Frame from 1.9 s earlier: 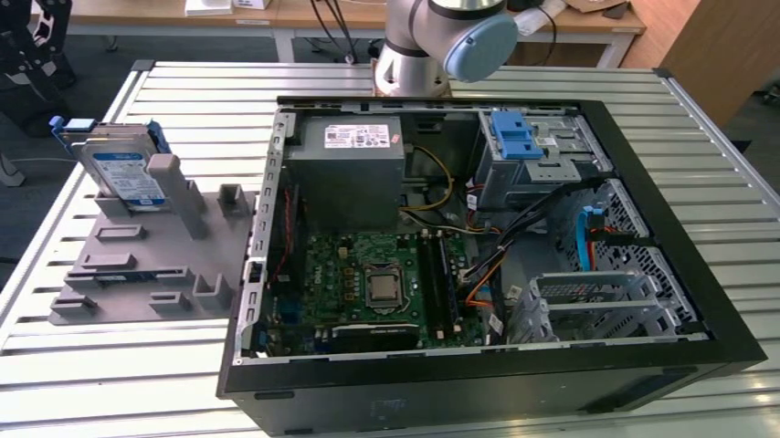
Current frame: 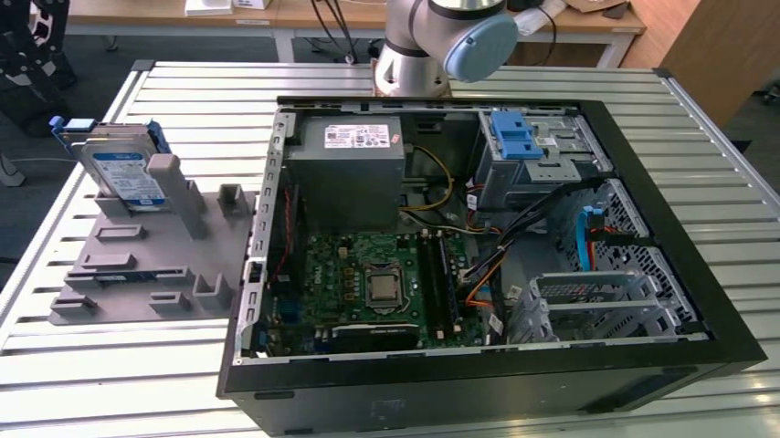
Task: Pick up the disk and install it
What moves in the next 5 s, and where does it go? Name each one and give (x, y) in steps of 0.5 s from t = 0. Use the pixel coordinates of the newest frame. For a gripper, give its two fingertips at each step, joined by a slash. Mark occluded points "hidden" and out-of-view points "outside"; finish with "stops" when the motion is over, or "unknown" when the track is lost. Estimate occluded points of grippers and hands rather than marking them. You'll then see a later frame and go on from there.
gripper: (53, 100)/(52, 100) (54, 102)/(53, 102) (60, 103)/(59, 103) (61, 105)/(61, 105) (62, 106)/(61, 107) (62, 107)/(62, 108) (65, 106)/(60, 110) (69, 104)/(57, 115) (73, 108)/(59, 123) (79, 109)/(59, 131) (80, 109)/(60, 135)

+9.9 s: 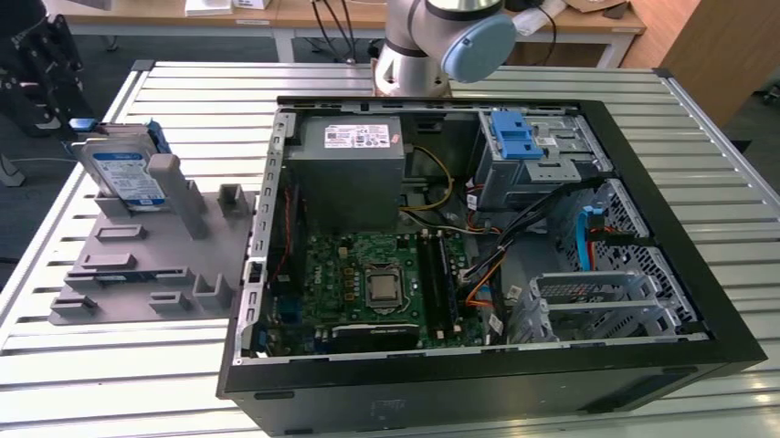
gripper: (83, 115)/(69, 140) (86, 121)/(72, 146) (89, 125)/(75, 151) (89, 126)/(76, 151) (89, 126)/(75, 151) (89, 125)/(75, 151) (89, 125)/(76, 150) (90, 125)/(76, 150) (90, 125)/(76, 150) (91, 127)/(78, 152) (95, 131)/(82, 156)

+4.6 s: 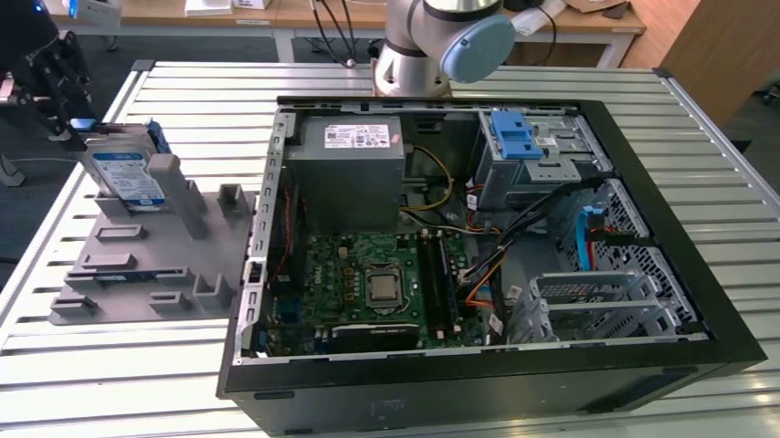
gripper: (92, 127)/(79, 152) (95, 132)/(83, 157) (97, 137)/(85, 162) (97, 137)/(85, 162) (98, 138)/(85, 162) (98, 138)/(85, 163) (97, 141)/(87, 161) stops

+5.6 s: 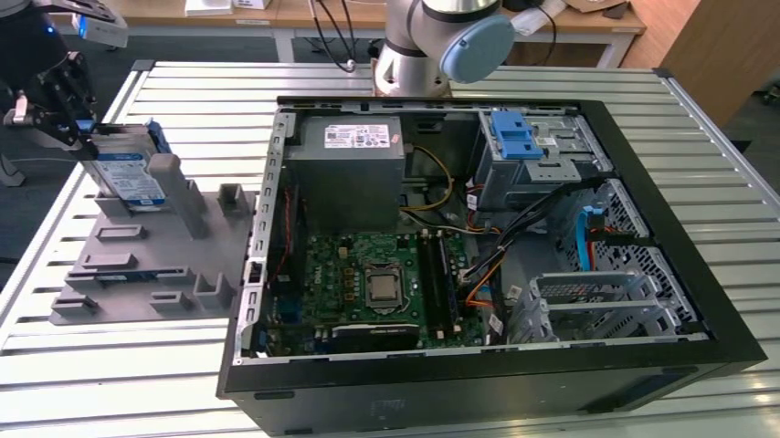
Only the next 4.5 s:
gripper: (97, 145)/(90, 160) (95, 142)/(87, 157) (90, 135)/(82, 150) (88, 131)/(80, 146) (88, 131)/(79, 146) (90, 135)/(82, 151) (91, 139)/(83, 154) (92, 138)/(83, 154) (93, 138)/(83, 157) (88, 139)/(78, 158)

